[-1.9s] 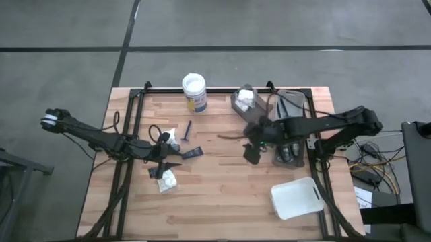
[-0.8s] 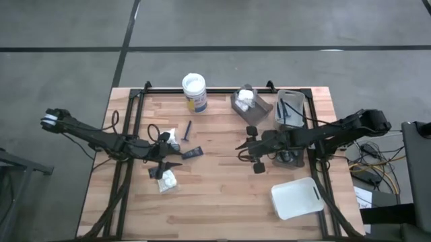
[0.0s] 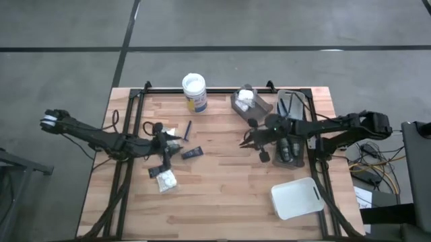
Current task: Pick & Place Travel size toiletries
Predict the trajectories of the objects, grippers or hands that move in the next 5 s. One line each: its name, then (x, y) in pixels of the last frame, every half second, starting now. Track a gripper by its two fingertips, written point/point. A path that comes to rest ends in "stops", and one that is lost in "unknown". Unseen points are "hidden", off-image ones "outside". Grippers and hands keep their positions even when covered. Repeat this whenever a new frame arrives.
blue disposable razor: (187, 131) (187, 131) (187, 131) (195, 132) hidden hidden (201, 126) stops
clear bag of white toiletries: (170, 137) (170, 137) (172, 138) hidden hidden (202, 140) (201, 140) (201, 147) (201, 156) (201, 163) (201, 163)
small dark gray bottle: (170, 147) (170, 148) (173, 151) (183, 158) (189, 156) (189, 156) (189, 157) (188, 161) (187, 166) (186, 169) (186, 169)
dark navy squeeze tube: (192, 153) (192, 153) (192, 153) (198, 156) (207, 161) (208, 161) (208, 161) (209, 164) (211, 168) stops
robot's left gripper: (181, 137)/(183, 146) (161, 132)/(165, 138) (161, 141)/(164, 148) (179, 143)/(180, 150) (206, 138)/(207, 146) (206, 126)/(208, 133) (199, 126)/(201, 133) (196, 147)/(197, 154) (202, 133)/(203, 141) (205, 128)/(206, 136) (204, 123)/(205, 130)

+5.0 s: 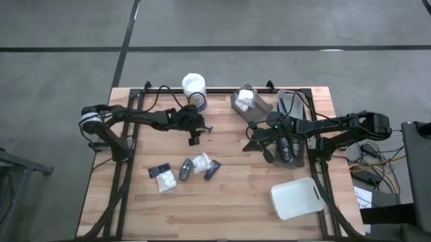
blue disposable razor: (201, 126) (201, 126) (202, 127) (204, 129) (204, 131) (203, 131) (207, 130) (213, 128) (222, 125) (228, 125) (230, 127)
robot's left gripper: (204, 123)/(205, 131) (204, 122)/(204, 129) (206, 125)/(207, 132) (207, 126)/(208, 133) (207, 130)/(207, 133) (205, 132)/(205, 134) (208, 132)/(208, 133) (216, 128)/(216, 130) (225, 124)/(226, 125) (232, 123)/(232, 125) (234, 125)/(234, 127)
robot's right gripper: (243, 151)/(243, 151) (242, 151)/(242, 151) (242, 151)/(242, 151) (243, 151)/(243, 151) (243, 151)/(243, 151) (243, 151)/(243, 151) (242, 151)/(242, 151) (242, 150)/(242, 150) (241, 149)/(241, 149) (240, 148)/(239, 144) (236, 136)/(235, 128)

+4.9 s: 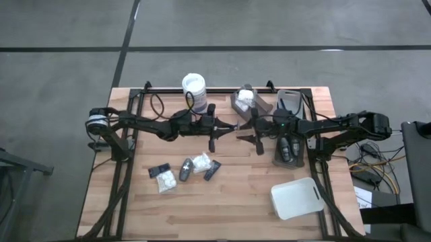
robot's left gripper: (234, 125)/(234, 127) (234, 125)/(234, 127) (234, 125)/(234, 127) (233, 126)/(234, 128) (233, 125)/(233, 133) (224, 124)/(224, 134) (210, 125)/(210, 134) (202, 128)/(203, 138) stops
robot's right gripper: (236, 137)/(235, 130) (233, 131)/(233, 125) (224, 135)/(223, 131) (225, 134)/(225, 134) (225, 135)/(225, 134) (230, 134)/(230, 132) (239, 124)/(239, 123) (248, 111)/(249, 110) (263, 107)/(264, 106) (280, 106)/(281, 105) (282, 109)/(283, 108)

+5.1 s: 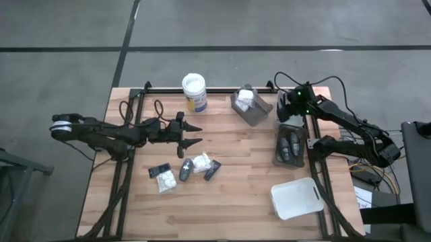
robot's left gripper: (202, 129)/(203, 138) (202, 129)/(203, 138) (202, 129)/(203, 138) (202, 129)/(203, 138) (202, 129)/(203, 138) (202, 129)/(203, 138) (202, 130)/(203, 139) (202, 143)/(202, 152) (202, 151)/(202, 160) (203, 155)/(203, 164) (203, 155)/(203, 163)
robot's right gripper: (282, 109)/(283, 108) (281, 111)/(285, 109) (280, 111)/(285, 108) (277, 108)/(280, 106) (269, 107)/(270, 106) (257, 116)/(258, 114) (250, 131)/(250, 128) (248, 147)/(247, 145) (247, 153)/(247, 150) stops

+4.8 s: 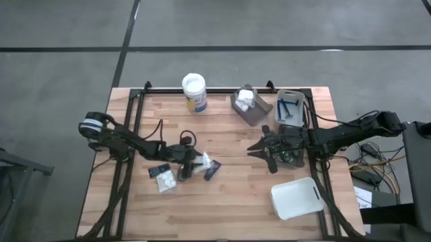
clear bag of white toiletries: (201, 163) (202, 162) (204, 162) (209, 161) (212, 164) (213, 165) (213, 166) (213, 166) (213, 165) (216, 164) (225, 155)
robot's left gripper: (203, 156)/(203, 164) (203, 157)/(203, 161) (206, 158)/(206, 159) (212, 157)/(212, 158) (215, 159)/(215, 160) (218, 161)/(218, 161) (218, 160)/(218, 161) (217, 160)/(217, 160) (217, 159)/(217, 159) (217, 157)/(218, 159) (216, 154)/(216, 160)
robot's right gripper: (247, 154)/(247, 150) (247, 153)/(247, 152) (238, 158)/(238, 155) (227, 161)/(227, 156) (218, 163)/(217, 158) (218, 160)/(218, 157) (218, 160)/(218, 156) (219, 163)/(220, 154) (220, 160)/(220, 157) (222, 159)/(222, 159) (226, 155)/(226, 155)

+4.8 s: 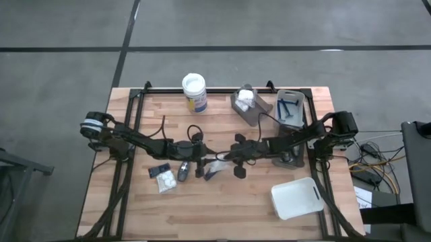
clear bag of white toiletries: (220, 163) (234, 141) (248, 120) (256, 110) (257, 111) stops
robot's left gripper: (217, 153)/(218, 159) (215, 154)/(215, 160) (214, 154)/(215, 160) (214, 154)/(215, 160) (214, 154)/(215, 160) (214, 155)/(214, 161) (214, 155)/(214, 161) (213, 156)/(214, 162) (213, 157)/(213, 164) (211, 164)/(212, 175) (213, 169)/(214, 179)
robot's right gripper: (224, 158)/(224, 158) (232, 144)/(232, 144) (249, 117)/(249, 117) (261, 107)/(261, 107) (260, 108)/(261, 107) (252, 115)/(258, 111) (241, 126)/(245, 120) (240, 145)/(242, 138) (241, 147)/(242, 143) (241, 153)/(241, 150) (241, 152)/(241, 150)

